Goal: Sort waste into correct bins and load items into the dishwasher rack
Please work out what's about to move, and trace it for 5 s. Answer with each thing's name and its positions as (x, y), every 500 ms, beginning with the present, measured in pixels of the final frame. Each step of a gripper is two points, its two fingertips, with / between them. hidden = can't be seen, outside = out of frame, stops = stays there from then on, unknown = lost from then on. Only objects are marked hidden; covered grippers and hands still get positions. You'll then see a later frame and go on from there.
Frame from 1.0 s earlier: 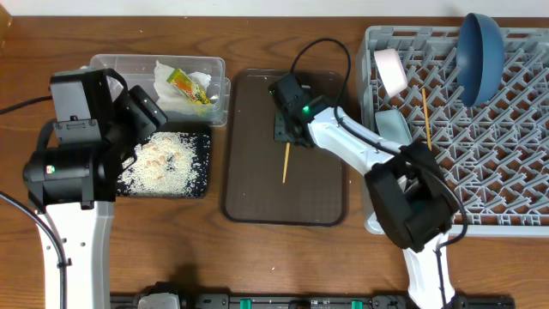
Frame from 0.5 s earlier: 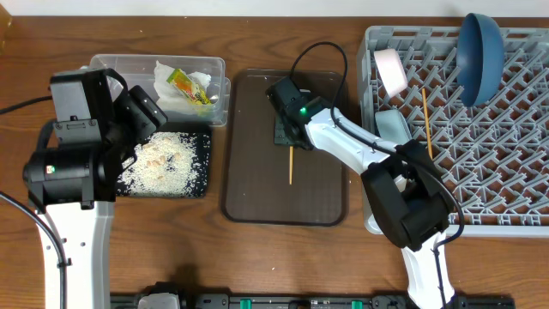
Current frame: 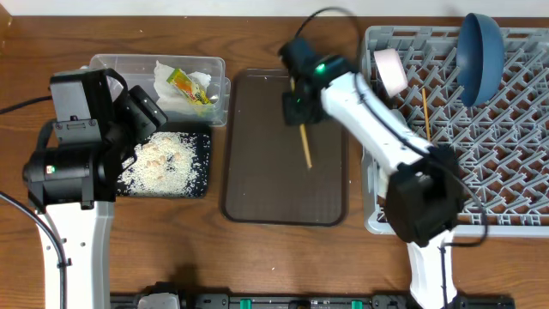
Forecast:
wooden chopstick: (299, 112) (407, 87) (418, 123) (429, 160) (431, 167) stops
robot's right gripper: (304, 113)/(304, 113) (408, 89)/(408, 89) (446, 109)/(448, 109) (433, 111)/(449, 110) (436, 109)/(493, 108) (460, 182)/(530, 181) (451, 136)/(517, 136) (413, 163)/(464, 161) (400, 176)/(448, 173) stops

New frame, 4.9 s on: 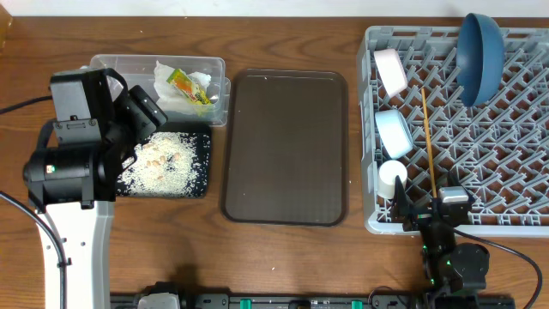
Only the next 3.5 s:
robot's left gripper: (115, 128)/(151, 101) (109, 129)/(147, 104) (127, 142)/(169, 135) (140, 169)/(180, 165) (145, 178)/(183, 172) stops

